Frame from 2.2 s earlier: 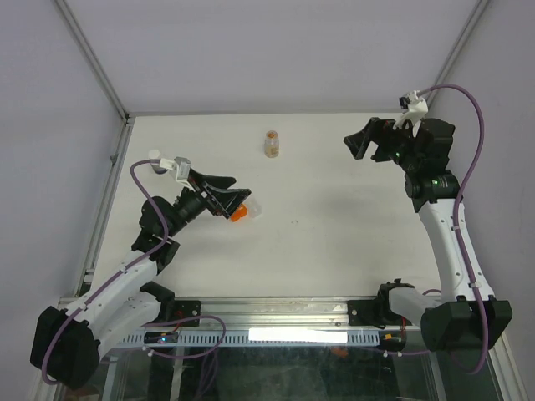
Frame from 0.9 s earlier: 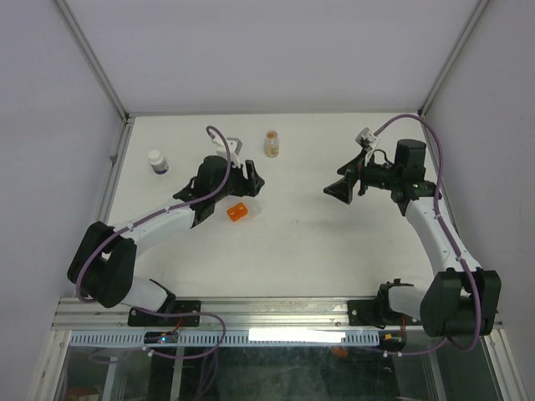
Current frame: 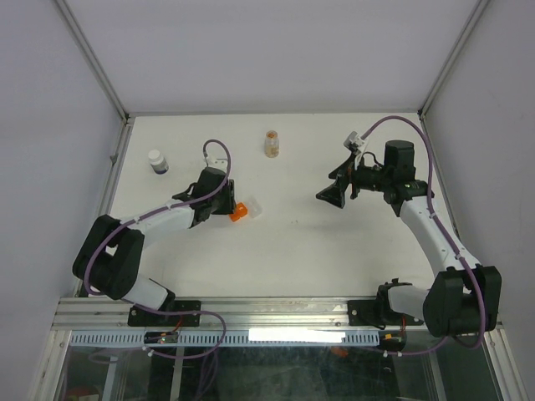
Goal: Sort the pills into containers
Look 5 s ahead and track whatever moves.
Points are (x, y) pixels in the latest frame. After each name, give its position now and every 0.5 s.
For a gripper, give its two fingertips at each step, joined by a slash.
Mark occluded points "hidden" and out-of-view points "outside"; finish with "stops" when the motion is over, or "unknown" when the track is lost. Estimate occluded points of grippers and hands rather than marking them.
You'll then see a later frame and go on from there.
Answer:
orange pill box: (237, 212) (252, 216) (266, 220) (266, 220) (267, 220) (271, 220) (274, 220) (274, 220) (275, 220) (278, 220) (286, 219)
robot's left gripper: (226, 206)/(234, 206) (236, 215)/(244, 215) (267, 227)/(274, 228) (252, 213)/(262, 216) (252, 217)/(260, 217) (262, 222)/(268, 223) (261, 223)/(269, 224) (248, 219)/(257, 221) (246, 225)/(255, 226) (253, 225)/(260, 223) (275, 221)/(279, 221)
robot's right gripper: (317, 194)/(328, 176) (317, 195)/(328, 176) (314, 198)/(325, 179) (307, 219)/(311, 197) (300, 228)/(303, 203) (291, 236)/(293, 211) (284, 230)/(282, 205) (278, 230)/(277, 208) (277, 227)/(276, 215) (282, 226)/(281, 214) (289, 227)/(288, 214)

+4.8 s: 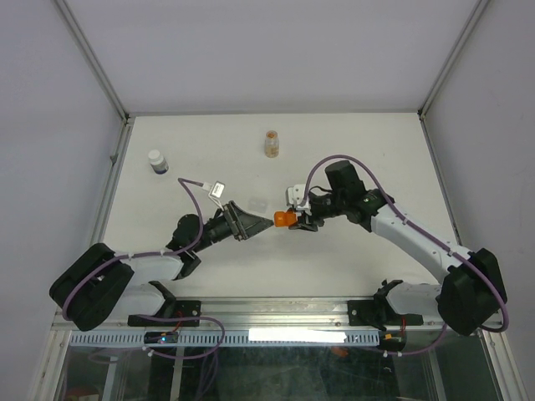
orange pill box: (285, 218) (287, 221) (285, 224) (285, 228) (287, 234) (287, 238) (285, 241) (281, 241) (273, 238) stops
robot's left gripper: (268, 222)/(273, 221) (275, 221)/(282, 219) (278, 222)/(283, 221) (280, 222)/(282, 222) (281, 229)/(283, 229) (283, 235)/(285, 236) (280, 238)/(282, 238) (276, 239)/(278, 238) (259, 230)/(267, 229) (261, 235)/(264, 234) (265, 242)/(268, 241)
robot's right gripper: (288, 226)/(287, 213) (290, 228)/(289, 216) (287, 233)/(285, 220) (288, 234)/(286, 221) (292, 230)/(292, 210) (292, 220)/(293, 210) (297, 215)/(300, 198) (299, 217)/(302, 200) (296, 220)/(299, 205) (282, 230)/(282, 229) (277, 229)/(278, 228)

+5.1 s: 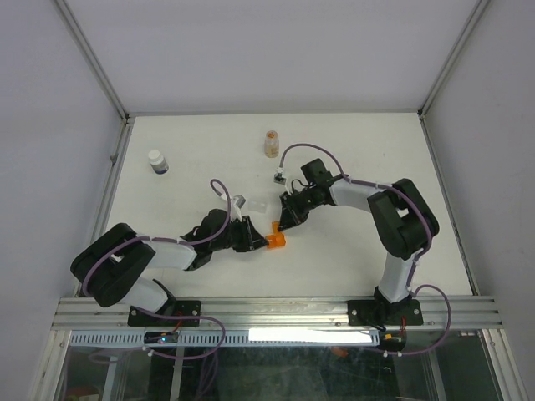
robot's left gripper: (265, 242)/(268, 242) (264, 240)/(268, 240) (270, 236)/(274, 236) (273, 238)/(276, 238) (274, 236)/(278, 236) (266, 228)/(270, 228) (260, 242)/(262, 242) (267, 241)/(270, 241) (268, 238)/(271, 238) (249, 208)/(265, 210) (240, 128)/(264, 129)
robot's right gripper: (278, 229)/(278, 228) (277, 227)/(277, 226) (278, 225)/(281, 221) (278, 227)/(281, 224) (277, 227)/(282, 223) (288, 225)/(288, 225) (288, 237)/(289, 237) (290, 239)/(290, 238) (292, 237)/(293, 237) (305, 211)/(306, 209) (302, 189)/(307, 172)

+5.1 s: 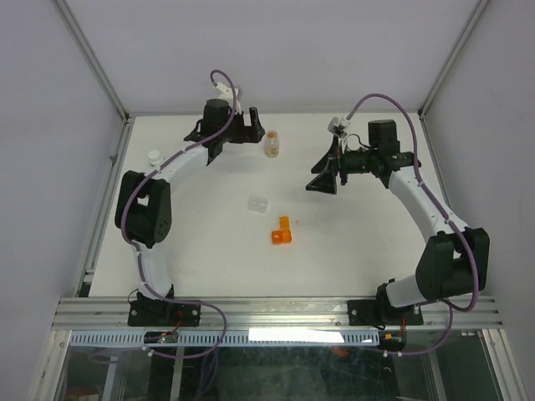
clear pill bottle: (272, 144) (272, 144) (272, 144) (280, 156) (305, 210) (304, 252) (299, 253) (299, 253) (299, 253) (299, 249) (299, 231)
robot's left gripper: (241, 131)/(265, 132) (260, 137)/(280, 141) (264, 140)/(278, 144) (268, 147)/(279, 151) (312, 215)/(315, 229) (305, 243)/(307, 257) (292, 240)/(299, 267) (273, 235)/(283, 265) (271, 238)/(280, 267) (273, 232)/(283, 262) (293, 213)/(303, 245)
robot's right gripper: (306, 187)/(311, 171) (313, 184)/(319, 170) (316, 182)/(322, 169) (320, 182)/(325, 168) (339, 187)/(347, 164) (337, 217)/(343, 192) (332, 235)/(332, 206) (310, 258)/(299, 230) (302, 258)/(294, 241) (301, 250)/(297, 238) (307, 229)/(305, 218)

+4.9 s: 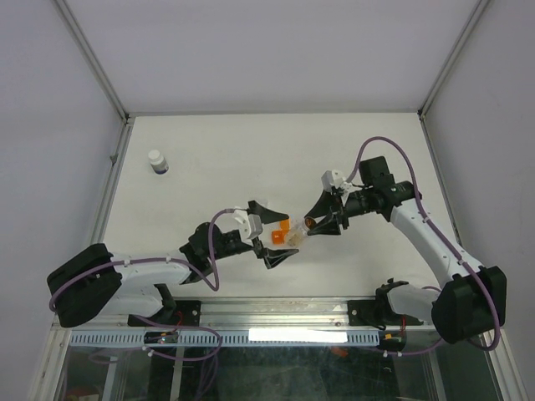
clear pill bottle: (299, 231) (298, 228) (297, 224) (297, 224) (298, 226) (295, 226) (295, 226) (293, 222) stops
robot's left gripper: (289, 217)/(298, 249) (299, 215)/(308, 240) (304, 220)/(309, 235) (300, 223)/(304, 238) (299, 224)/(303, 238) (299, 226)/(302, 241) (298, 226)/(301, 240) (296, 222)/(297, 235) (297, 220)/(298, 233) stops
robot's right gripper: (307, 231)/(304, 220) (308, 226)/(304, 215) (307, 223)/(304, 212) (310, 226)/(307, 200) (310, 229)/(308, 208) (308, 230)/(306, 215) (307, 229)/(305, 221) (305, 228)/(303, 217) (302, 221)/(301, 210) (305, 221)/(303, 195) (298, 226)/(297, 203)

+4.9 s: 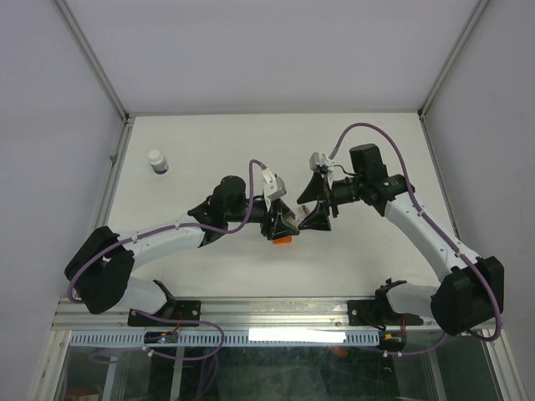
robot's left gripper: (297, 218)/(300, 231) (295, 220)/(298, 233) (296, 222)/(299, 235) (296, 222)/(299, 234) (297, 222)/(299, 235) (297, 219)/(300, 236) (297, 221)/(300, 238) (299, 224)/(301, 237) (295, 229)/(298, 242) (295, 229)/(297, 241) (295, 237)/(296, 249)
robot's right gripper: (298, 226)/(297, 202) (298, 223)/(297, 216) (299, 226)/(297, 217) (299, 228)/(297, 214) (301, 224)/(300, 215) (301, 223)/(300, 214) (300, 222)/(299, 213) (300, 224)/(298, 211) (304, 223)/(302, 204) (298, 222)/(298, 218) (300, 233)/(295, 222)

